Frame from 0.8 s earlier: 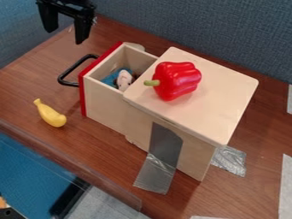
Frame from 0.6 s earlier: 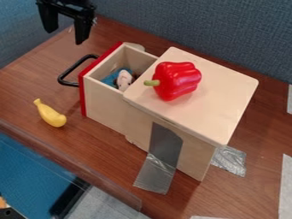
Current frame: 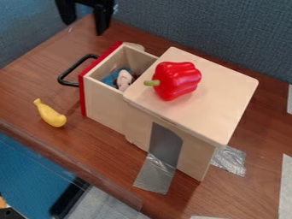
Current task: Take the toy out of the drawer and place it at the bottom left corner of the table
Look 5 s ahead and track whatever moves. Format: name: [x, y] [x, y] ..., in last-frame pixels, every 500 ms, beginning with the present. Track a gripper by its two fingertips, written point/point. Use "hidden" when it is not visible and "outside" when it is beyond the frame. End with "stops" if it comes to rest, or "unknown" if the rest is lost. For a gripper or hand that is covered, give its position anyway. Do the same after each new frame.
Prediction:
brown and white plush toy: [126, 81] [126, 81] [126, 81] [125, 82] [117, 78] [123, 79] [123, 79] [123, 79] [122, 79] [119, 79] [104, 59]
black robot gripper: [70, 23]/[100, 34] [96, 48]/[126, 61] [105, 69]/[134, 80] [107, 82]/[132, 90] [107, 76]/[113, 78] [103, 55]/[110, 57] [105, 61]/[121, 67] [107, 68]/[133, 76] [106, 78]/[132, 86] [108, 84]/[126, 90] [97, 57]/[111, 63]

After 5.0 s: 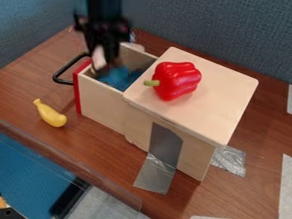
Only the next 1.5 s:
brown and white plush toy: [104, 59] [51, 31] [6, 47] [1, 71]
black robot gripper: [97, 57]/[111, 63] [46, 29]/[60, 34] [0, 46]/[12, 51] [0, 71]/[6, 77]

